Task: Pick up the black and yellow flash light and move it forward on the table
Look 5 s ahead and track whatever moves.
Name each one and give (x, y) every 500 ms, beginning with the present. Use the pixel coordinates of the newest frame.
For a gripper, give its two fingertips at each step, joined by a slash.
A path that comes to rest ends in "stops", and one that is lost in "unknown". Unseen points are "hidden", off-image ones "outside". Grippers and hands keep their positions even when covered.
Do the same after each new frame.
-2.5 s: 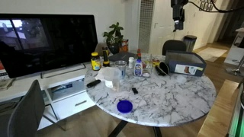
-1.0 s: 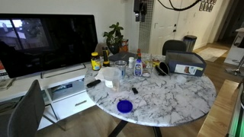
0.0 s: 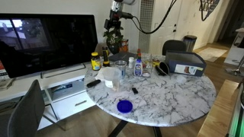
black and yellow flashlight: (106, 57) (106, 57) (106, 57) (106, 57) (106, 57) (106, 57) (106, 57) (106, 57) (105, 56) (105, 52) (105, 49)
gripper: (115, 34)/(108, 35) (113, 38)/(105, 39) (112, 38)/(104, 39) (112, 41)/(104, 42) (110, 45)/(102, 46) (109, 46)/(101, 47) (110, 47)/(102, 48) (108, 48)/(103, 49) (107, 47)/(103, 48) (107, 41)/(102, 42) (105, 38)/(101, 39)

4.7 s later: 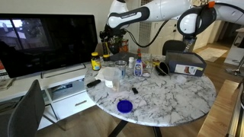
black and yellow flashlight: (106, 51) (105, 47) (103, 44) (106, 43) (110, 41) (110, 42) (106, 44) (103, 50) (106, 57) (110, 64) (113, 68)
gripper: (107, 41)/(102, 41) (105, 36)/(100, 36) (105, 33)/(101, 33) (104, 31)/(102, 31) (109, 31)/(109, 30) (109, 31)/(109, 30) (105, 33)/(106, 32) (101, 38)/(103, 38) (104, 46)/(107, 47) (107, 52)/(110, 52) (110, 57)/(114, 57)

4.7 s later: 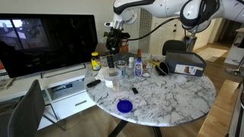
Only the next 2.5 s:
black and yellow flashlight: (111, 66) (113, 69) (114, 70) stops
gripper: (108, 54)/(112, 54) (111, 58)/(115, 58) (111, 58)/(117, 57) (109, 48)/(117, 47) (113, 40)/(119, 39) (119, 38)/(121, 38)

